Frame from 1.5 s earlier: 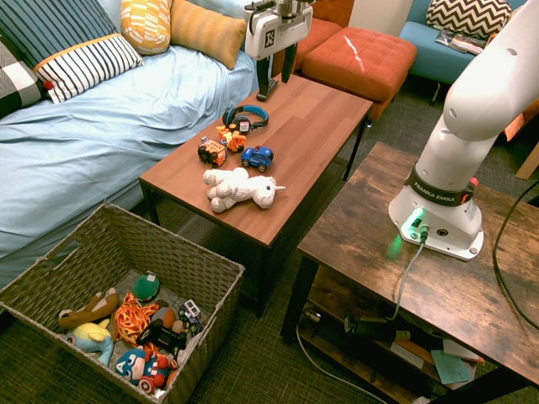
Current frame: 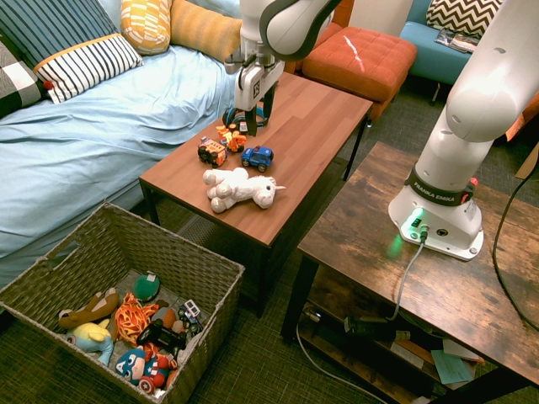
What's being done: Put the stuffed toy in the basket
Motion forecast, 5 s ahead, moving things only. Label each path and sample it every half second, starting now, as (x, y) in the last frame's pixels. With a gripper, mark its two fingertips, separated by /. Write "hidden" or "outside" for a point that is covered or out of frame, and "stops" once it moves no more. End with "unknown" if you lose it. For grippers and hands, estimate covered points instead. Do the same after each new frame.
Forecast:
white stuffed unicorn: (241, 189) (241, 189) (241, 189) (241, 188) (238, 187) (237, 187) (236, 186) (234, 183) (231, 180) (207, 186) (186, 200)
gripper: (265, 120)/(253, 136) (251, 137)/(240, 156) (258, 162)/(251, 184) (259, 166)/(252, 187) (254, 171)/(247, 191) (254, 178)/(247, 198) (254, 177)/(247, 196) (249, 179)/(245, 191) (243, 179)/(242, 184) (221, 184)/(219, 188) (204, 199)/(203, 204)

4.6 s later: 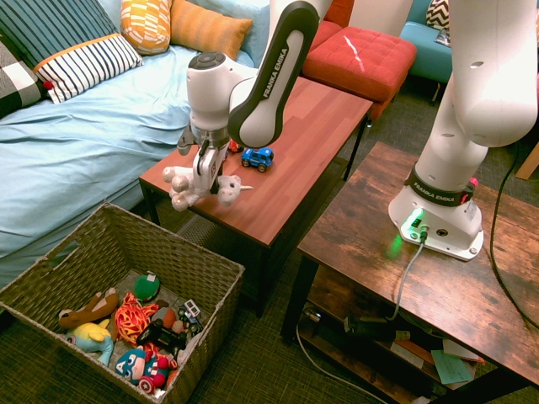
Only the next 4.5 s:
white stuffed unicorn: (202, 188) (182, 204) (166, 222) (155, 236) (147, 243) (152, 265) (175, 326) (181, 343) stops
gripper: (216, 189)/(215, 193) (201, 202)/(200, 207) (185, 217)/(184, 222) (172, 232)/(171, 237) (163, 238)/(162, 244) (163, 236)/(161, 248) (166, 226)/(162, 250) (197, 177)/(189, 203) (236, 122)/(222, 143) (244, 112)/(228, 131)

